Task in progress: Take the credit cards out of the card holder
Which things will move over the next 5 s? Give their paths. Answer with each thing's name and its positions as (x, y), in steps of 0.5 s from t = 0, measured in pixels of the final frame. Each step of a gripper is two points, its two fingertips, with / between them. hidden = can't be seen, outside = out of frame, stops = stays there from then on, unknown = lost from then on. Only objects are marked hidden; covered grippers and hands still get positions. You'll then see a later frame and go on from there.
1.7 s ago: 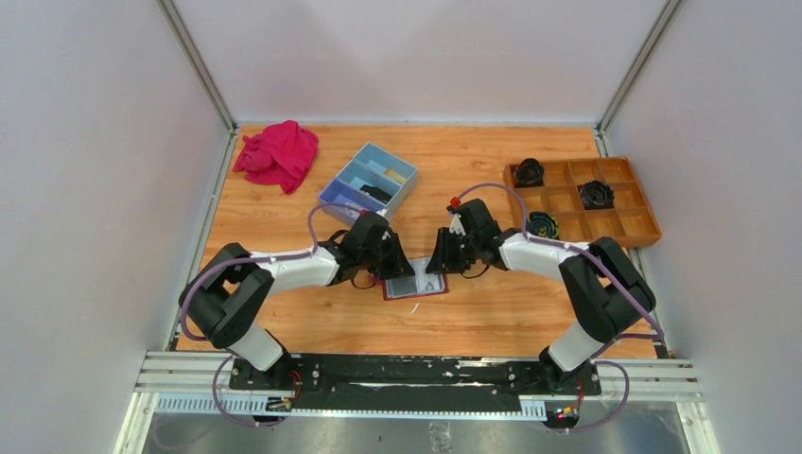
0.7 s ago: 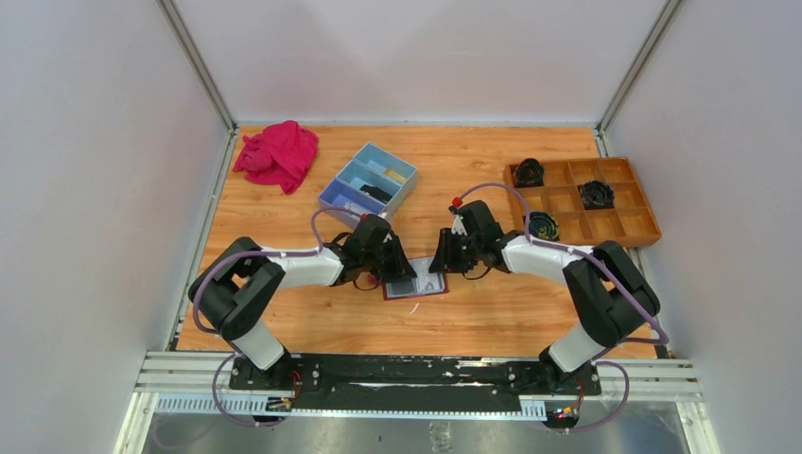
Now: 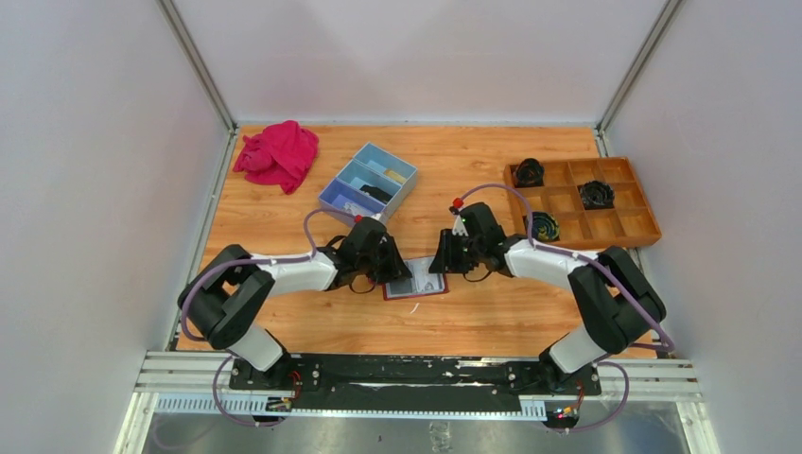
robot's left gripper: (407, 277)/(412, 275) (404, 275)/(411, 273) (405, 275)/(415, 273) (410, 276)/(416, 274) (409, 276)/(410, 276) (409, 276)/(409, 276) (407, 278)/(407, 278) (404, 282)/(404, 282) stops

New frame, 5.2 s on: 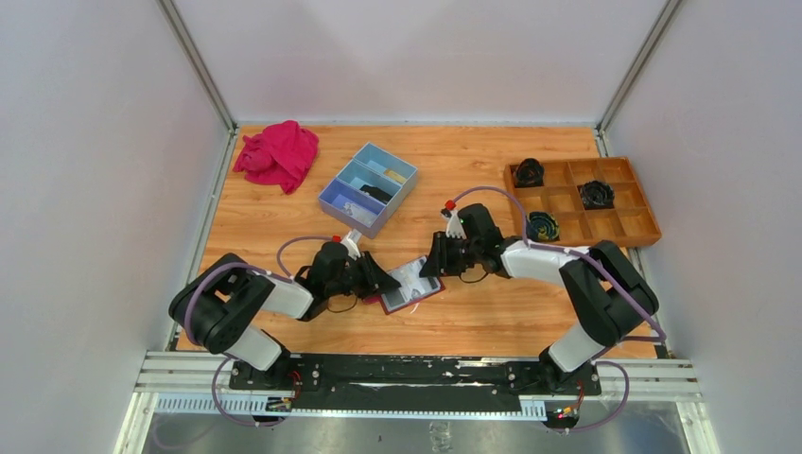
red card holder: (410, 285) (410, 285) (410, 285) (410, 285) (409, 285) (408, 285) (407, 285) (407, 285) (401, 287) (392, 291) (391, 294)
white credit card: (417, 280) (417, 280) (417, 280) (416, 281) (414, 281) (413, 282) (413, 282) (414, 281) (410, 282) (402, 283) (401, 287)
robot's left gripper: (398, 287)/(401, 285) (397, 288)/(400, 286) (397, 288)/(401, 285) (397, 287)/(402, 284) (396, 287)/(401, 283) (391, 287)/(396, 283) (394, 285)/(399, 280) (401, 279)/(406, 276) (392, 284)/(397, 280) (387, 287)/(393, 283) (380, 305)/(386, 301)

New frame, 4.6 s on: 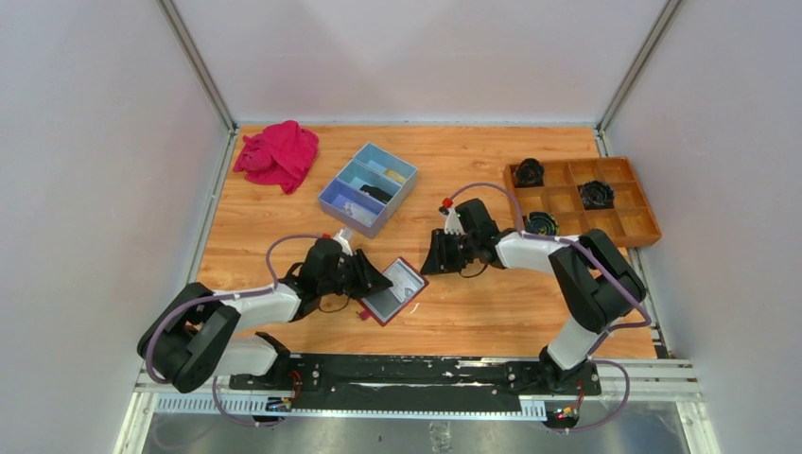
white credit card: (402, 283) (401, 289) (400, 294) (400, 296) (400, 297) (407, 299) stops
robot's left gripper: (387, 288)/(392, 284) (376, 304)/(382, 301) (369, 282)/(376, 279) (367, 267)/(375, 265) (340, 307)/(348, 303) (356, 303)/(363, 299) (377, 270)/(385, 267) (390, 286)/(399, 284) (391, 298)/(401, 296) (394, 297)/(403, 295) (398, 300)/(407, 297)
robot's right gripper: (420, 272)/(428, 272) (416, 268)/(423, 268) (414, 294)/(420, 293) (421, 294)/(428, 293) (415, 283)/(422, 282) (415, 283)/(422, 281) (419, 278)/(427, 277) (423, 291)/(430, 292) (418, 295)/(425, 297) stops

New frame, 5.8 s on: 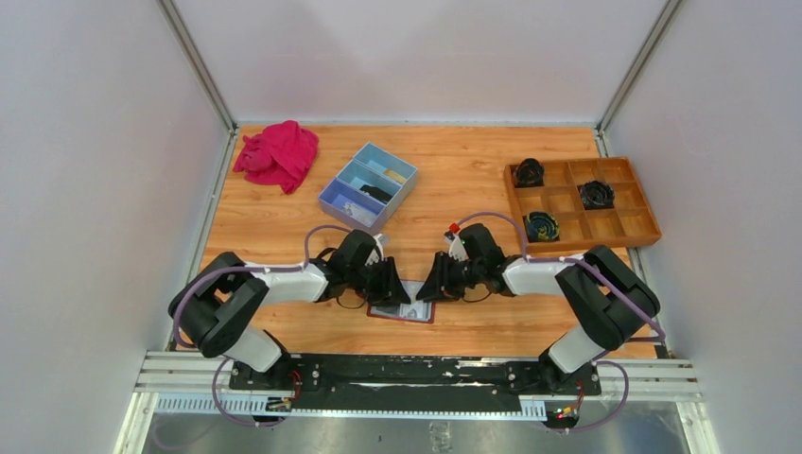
robot's left gripper: (402, 305)/(411, 302) (402, 304)/(411, 302) (402, 304)/(411, 302) (405, 304)/(411, 303) (407, 305)/(408, 305) (414, 310)/(414, 310) (410, 301)/(410, 301) (404, 296)/(404, 296) (401, 299)/(404, 298) (415, 292)/(418, 291) (410, 298)/(413, 297)
robot's right gripper: (417, 298)/(424, 300) (418, 297)/(425, 300) (418, 297)/(425, 300) (419, 297)/(425, 300) (419, 296)/(425, 299) (421, 290)/(426, 293) (420, 288)/(426, 291) (426, 289)/(432, 292) (432, 290)/(438, 292) (433, 285)/(440, 287) (428, 295)/(435, 296)

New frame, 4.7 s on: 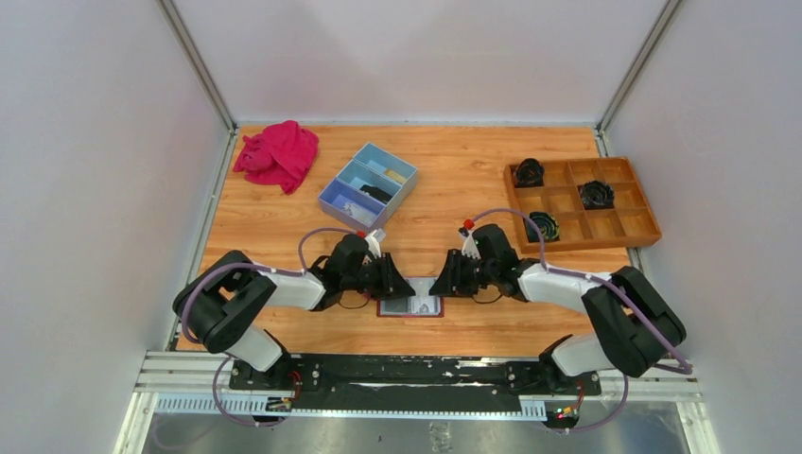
white credit card: (422, 296) (422, 296) (422, 296) (420, 296) (417, 296) (410, 294) (400, 291) (393, 279) (373, 247) (362, 212) (352, 205)
robot's left gripper: (413, 295)/(416, 294) (409, 298)/(413, 297) (408, 299)/(412, 298) (408, 300)/(412, 298) (409, 299)/(410, 299) (400, 292)/(400, 292) (392, 291)/(392, 291) (390, 277)/(390, 277) (367, 248)/(367, 248) (358, 210)/(358, 210) (348, 202)/(348, 202)

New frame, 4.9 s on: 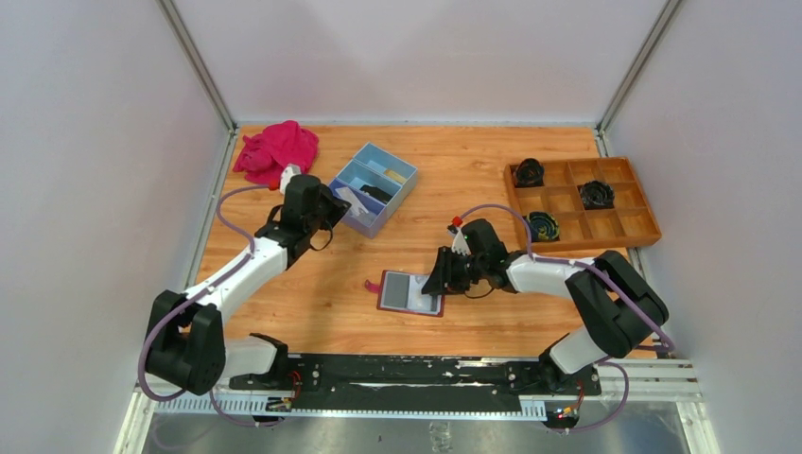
robot's left gripper: (348, 203)/(348, 203) (347, 205)/(347, 205) (345, 211)/(345, 211) (343, 208)/(346, 204) (372, 205)/(376, 202) (387, 273)/(392, 271) (380, 291)/(384, 289) (384, 287)/(389, 286) stops

